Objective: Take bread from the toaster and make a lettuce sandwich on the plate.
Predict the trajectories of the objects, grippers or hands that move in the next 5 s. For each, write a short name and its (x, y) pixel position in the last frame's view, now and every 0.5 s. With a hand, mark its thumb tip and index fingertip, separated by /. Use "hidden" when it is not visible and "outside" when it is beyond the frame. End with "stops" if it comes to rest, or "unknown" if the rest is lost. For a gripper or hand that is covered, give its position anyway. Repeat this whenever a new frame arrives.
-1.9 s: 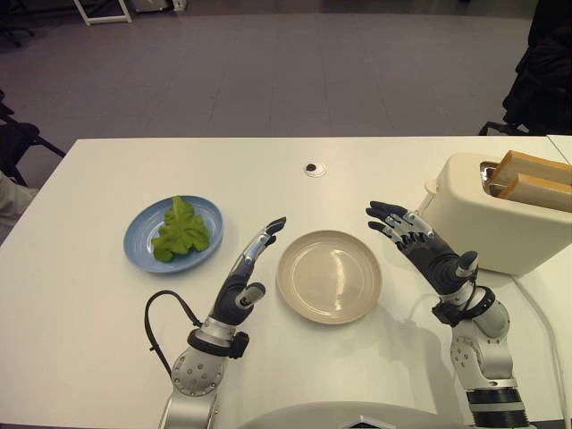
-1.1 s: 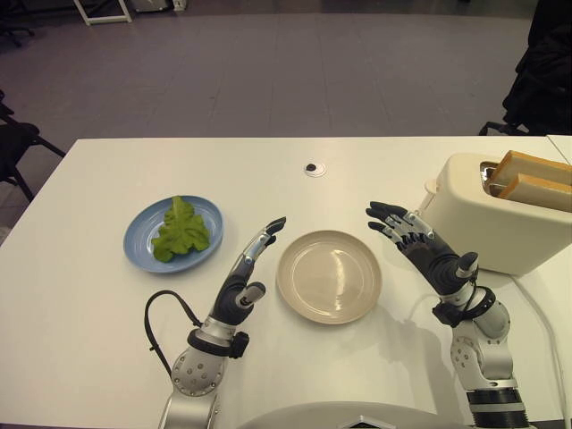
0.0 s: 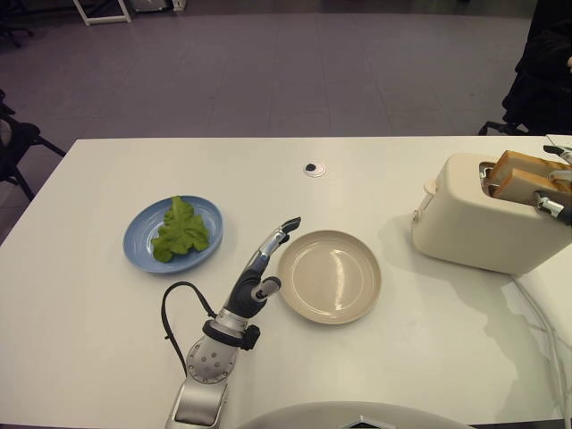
slice of white bread: (534, 202) (554, 109) (337, 269) (332, 274) stops
green lettuce leaf: (181, 231) (181, 231) (181, 231) (181, 231) (181, 231) (178, 229) (170, 225) (189, 224) (312, 237) (332, 265) (333, 271)
left robot hand: (277, 282)/(299, 219) (274, 282)/(296, 218) (270, 279)/(291, 216) (232, 268)/(256, 203) (199, 256)/(204, 200) (177, 245)/(156, 209) (158, 238)/(150, 210) (166, 234)/(170, 212) (283, 243)/(294, 219) (309, 271)/(317, 255) (307, 275)/(320, 255)
right robot hand: (536, 195)/(549, 176) outside (340, 248)/(327, 230) (346, 238)/(315, 224) (387, 240)/(324, 213) (441, 250)/(347, 203) (438, 250)/(347, 204) (438, 249)/(349, 203) (447, 241)/(361, 195) (445, 238)/(358, 192) (442, 238)/(356, 193)

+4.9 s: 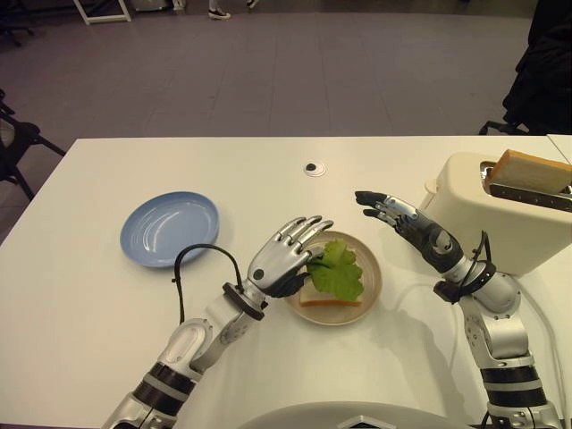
slice of white bread: (529, 182) (529, 182) (529, 182) (528, 182) (528, 175) (528, 151) (459, 167) (346, 255) (332, 268) stops
left robot hand: (308, 273)/(322, 253) (301, 281)/(312, 261) (318, 312)/(322, 243) (303, 300)/(311, 231) (291, 290)/(302, 222) (282, 285)/(292, 218) (276, 284)/(280, 211) (298, 302)/(296, 220) (326, 333)/(325, 254) (337, 353)/(343, 286) (334, 345)/(340, 280)
right robot hand: (442, 238)/(356, 193) (442, 238)/(355, 194) (443, 238)/(356, 194) (508, 204)/(481, 174) (551, 176)/(559, 159) (561, 159)/(565, 152) outside (365, 239)/(353, 221) (347, 249)/(332, 233) (356, 212)/(335, 203) (387, 195)/(339, 171)

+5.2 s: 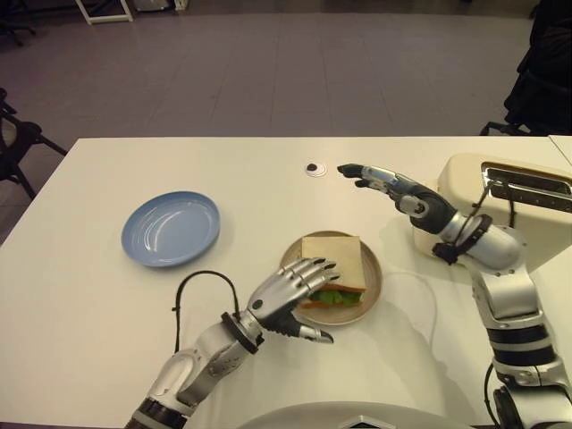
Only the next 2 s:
slice of white bread: (331, 278) (330, 278) (320, 238) (314, 212) (314, 210)
slice of white bread: (333, 264) (329, 263) (318, 222) (312, 197) (313, 194)
green lettuce leaf: (332, 274) (331, 274) (320, 234) (314, 208) (314, 205)
beige plate: (331, 277) (329, 277) (319, 236) (313, 211) (314, 209)
left robot hand: (333, 340)/(339, 275) (282, 346)/(282, 330) (292, 294)/(296, 278) (284, 271)/(297, 239) (248, 293)/(280, 220)
right robot hand: (400, 205)/(338, 168) (415, 343)/(394, 325) (367, 293)/(356, 277) (375, 258)/(343, 234) (465, 247)/(369, 199)

